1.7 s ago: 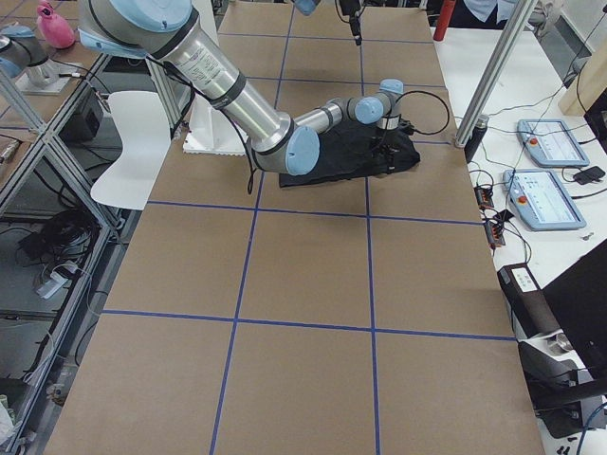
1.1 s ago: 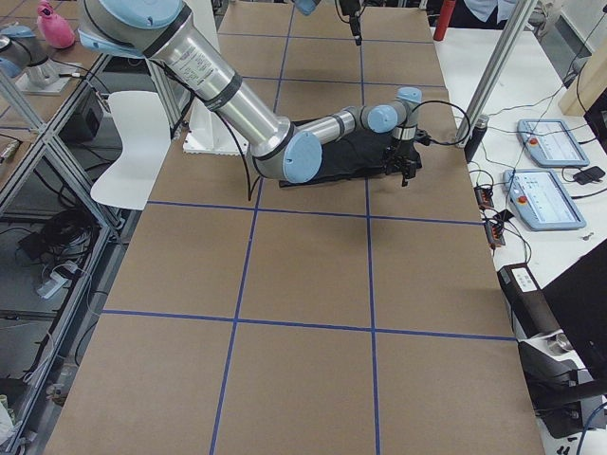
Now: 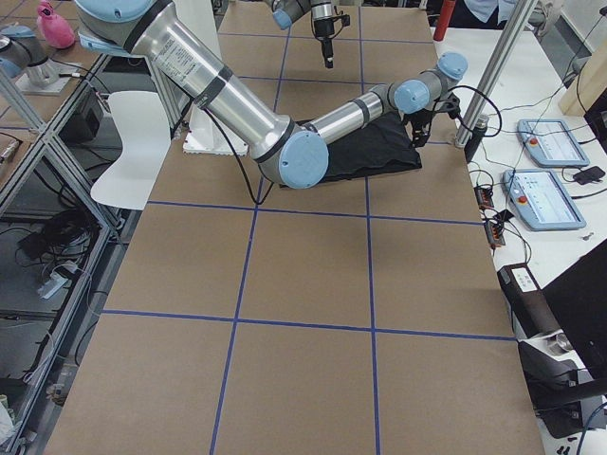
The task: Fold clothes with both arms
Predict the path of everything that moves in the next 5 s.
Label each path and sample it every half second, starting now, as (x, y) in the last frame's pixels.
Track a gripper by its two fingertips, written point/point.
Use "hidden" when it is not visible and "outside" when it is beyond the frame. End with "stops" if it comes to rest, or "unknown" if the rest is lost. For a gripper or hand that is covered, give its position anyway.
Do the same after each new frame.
black garment: (347, 150) (346, 149) (345, 148) (345, 148) (345, 148) (345, 146) (343, 144) (341, 142) (339, 139) stops
robot's left gripper: (328, 69)/(330, 70) (300, 102)/(305, 104) (290, 117)/(294, 121) (283, 122)/(287, 127) (282, 125)/(285, 129) (282, 127)/(282, 127) (284, 114)/(284, 114) (285, 110)/(285, 110) (284, 110)/(284, 110) (281, 107)/(281, 107) (281, 106)/(281, 106)
robot's right gripper: (402, 126)/(410, 147) (394, 125)/(400, 147) (390, 126)/(394, 149) (388, 127)/(391, 149) (387, 127)/(391, 149) (384, 130)/(387, 152) (370, 131)/(371, 152) (343, 132)/(339, 152) (313, 139)/(308, 159) (298, 143)/(293, 162) (287, 145)/(281, 163)

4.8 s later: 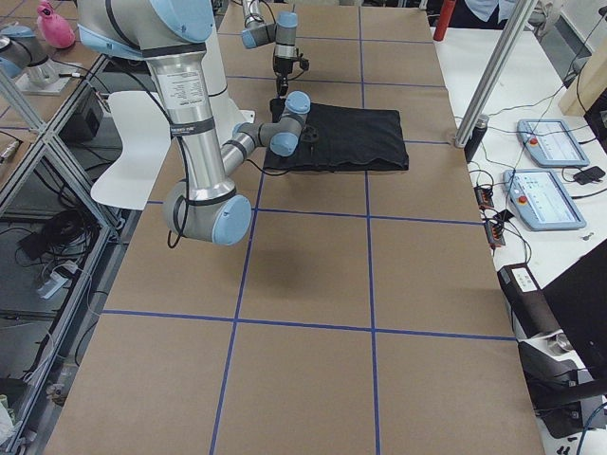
robot's right gripper: (289, 144)/(283, 162) (286, 148)/(280, 165) (282, 150)/(276, 167) (280, 151)/(274, 167) (279, 153)/(273, 168) (278, 154)/(273, 167) (276, 160)/(275, 162) (276, 157)/(272, 167) (274, 155)/(269, 168) (272, 158)/(269, 167) (271, 159)/(271, 160)

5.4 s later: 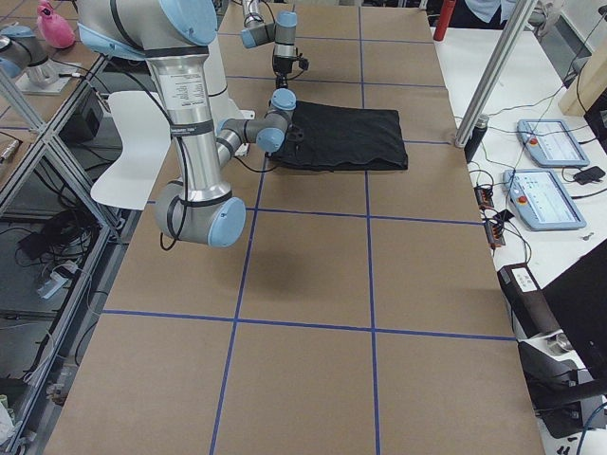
black garment: (337, 136) (331, 136) (326, 136) (326, 134) (333, 133) (348, 134) (354, 135) (360, 136) (363, 138) stops
robot's left gripper: (280, 104)/(280, 104) (277, 99)/(277, 99) (270, 95)/(270, 95) (286, 84)/(287, 84) (325, 82)/(325, 82) (353, 92)/(353, 92) (371, 95)/(371, 95) (381, 100)/(381, 100) (389, 106)/(389, 106) (389, 106)/(392, 107) (391, 95)/(403, 100)
robot's right gripper: (271, 154)/(270, 155) (259, 149)/(259, 150) (256, 141)/(256, 142) (286, 129)/(286, 130) (326, 125)/(326, 126) (359, 132)/(359, 133) (374, 140)/(374, 141) (377, 148)/(377, 148) (376, 155)/(376, 155) (379, 156)/(378, 157) (385, 140)/(379, 155)

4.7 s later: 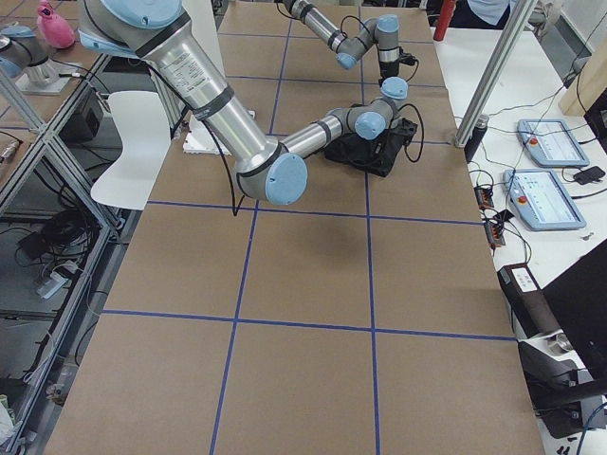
robot's left gripper: (389, 104)/(395, 107) (394, 91)/(406, 96) (393, 84)/(405, 88) (390, 82)/(402, 86) stops
robot's right gripper: (382, 151)/(379, 159) (381, 132)/(374, 149) (364, 122)/(361, 139) (357, 130)/(356, 146) (356, 137)/(356, 150) (355, 141)/(355, 151) (353, 144)/(353, 147) (352, 144)/(352, 144) (360, 138)/(360, 138) (371, 137)/(371, 137) (381, 147)/(381, 147)

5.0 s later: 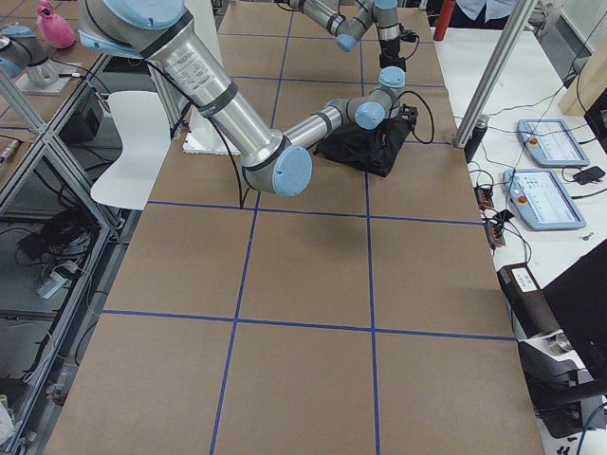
robot's right gripper: (382, 147)/(382, 147) (369, 135)/(369, 139) (359, 125)/(359, 138) (352, 133)/(353, 146) (350, 140)/(351, 143) (351, 140)/(351, 145) (351, 141)/(352, 150) (351, 144)/(351, 147) (358, 143)/(358, 143) (379, 151)/(379, 151) (383, 163)/(383, 163)

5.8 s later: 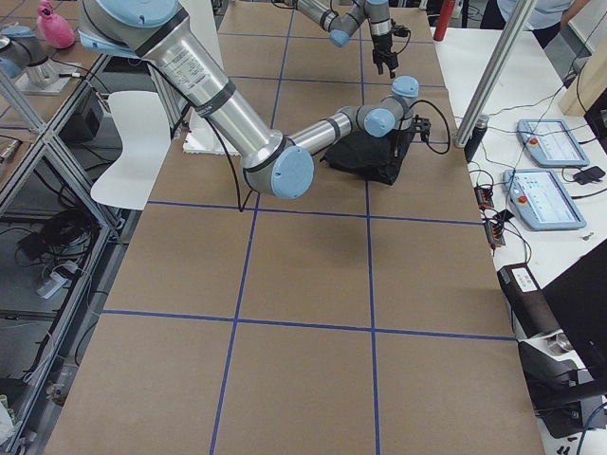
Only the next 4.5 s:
robot's left gripper: (380, 74)/(391, 78) (374, 54)/(380, 58) (373, 31)/(373, 39) (375, 12)/(371, 21) (369, 7)/(364, 17) outside/(355, 9) outside/(352, 3) outside outside outside
robot's right gripper: (396, 153)/(396, 163) (417, 151)/(418, 171) (419, 205)/(430, 228) (404, 248)/(417, 274) (383, 277)/(395, 305) (358, 287)/(364, 318) (332, 274)/(334, 305) (325, 278)/(327, 309) stops

